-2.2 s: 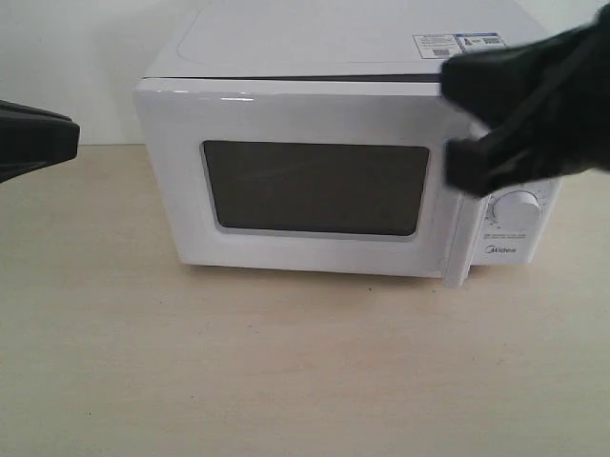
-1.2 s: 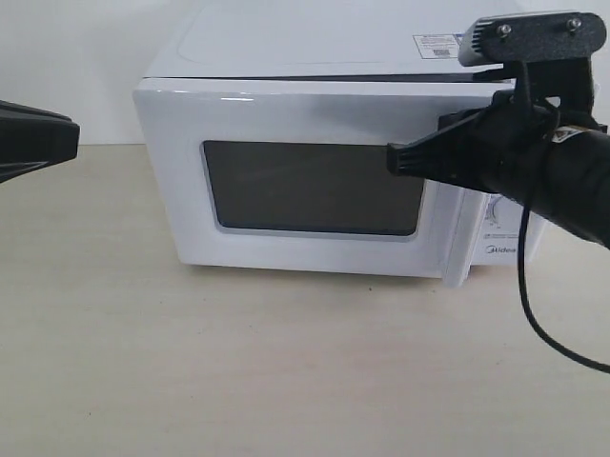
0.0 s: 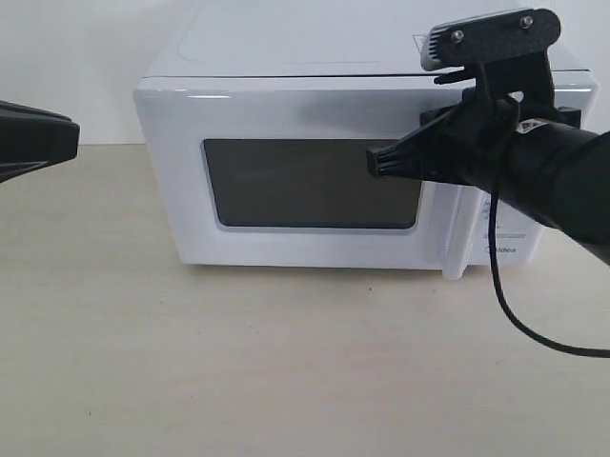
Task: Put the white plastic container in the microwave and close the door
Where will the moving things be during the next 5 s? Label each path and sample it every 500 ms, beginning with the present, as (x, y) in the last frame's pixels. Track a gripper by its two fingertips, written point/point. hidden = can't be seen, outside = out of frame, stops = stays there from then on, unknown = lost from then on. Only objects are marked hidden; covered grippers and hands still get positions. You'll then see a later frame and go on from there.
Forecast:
robot's right gripper: (429, 122)/(429, 122) (427, 110)/(427, 110) (451, 152)/(452, 152) (461, 138)/(462, 137) outside outside outside outside outside outside outside

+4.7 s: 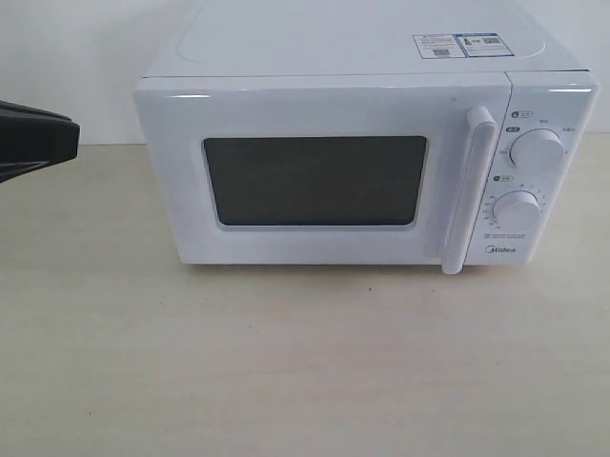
robot's left gripper: (75, 135)/(79, 138) (75, 135)/(79, 138) (75, 135)/(79, 138) (56, 123)/(59, 126) outside outside outside outside outside stops

